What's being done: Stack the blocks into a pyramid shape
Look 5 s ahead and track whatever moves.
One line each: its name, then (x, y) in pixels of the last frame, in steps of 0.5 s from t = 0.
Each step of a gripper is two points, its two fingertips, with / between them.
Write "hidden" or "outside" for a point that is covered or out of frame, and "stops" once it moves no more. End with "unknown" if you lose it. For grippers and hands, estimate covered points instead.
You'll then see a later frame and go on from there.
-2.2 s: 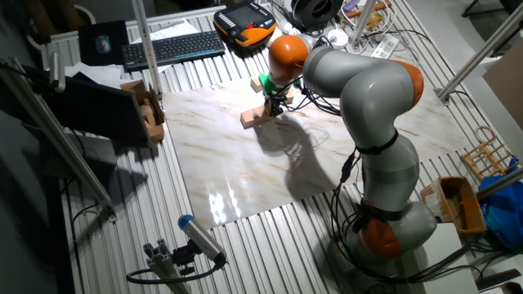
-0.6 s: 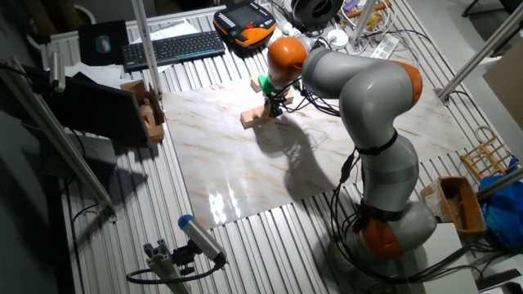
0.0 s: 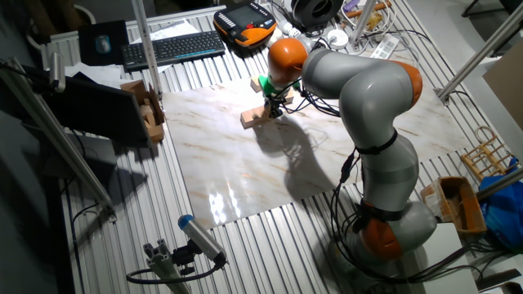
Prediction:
gripper: (266, 107)/(270, 116) (265, 104)/(271, 118) (266, 103)/(272, 117) (265, 99)/(272, 115) (258, 96)/(266, 114) (255, 98)/(265, 114) (256, 100)/(264, 117) (257, 100)/(263, 118) (257, 102)/(263, 119) stops

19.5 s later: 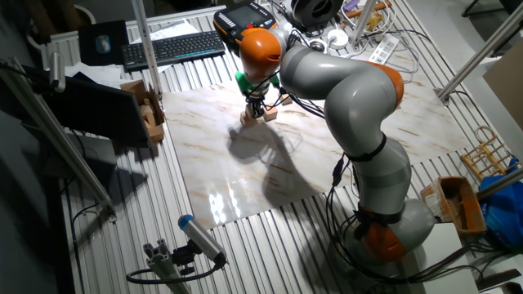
gripper: (251, 107)/(255, 116) (251, 106)/(255, 116) (251, 106)/(255, 116) (251, 106)/(255, 116) (250, 102)/(257, 119) (250, 100)/(258, 118) (251, 96)/(259, 114) (256, 91)/(265, 108) (259, 89)/(269, 105) (260, 92)/(266, 101) (260, 94)/(262, 97)

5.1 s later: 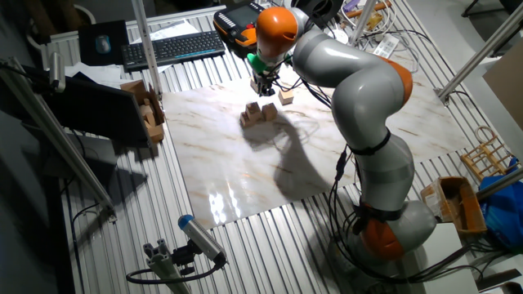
wooden cube: (257, 84) (257, 84) (257, 84) (257, 84) (257, 84) (260, 88) (262, 92) stops
gripper: (259, 93)/(261, 96) (258, 91)/(258, 91) stops

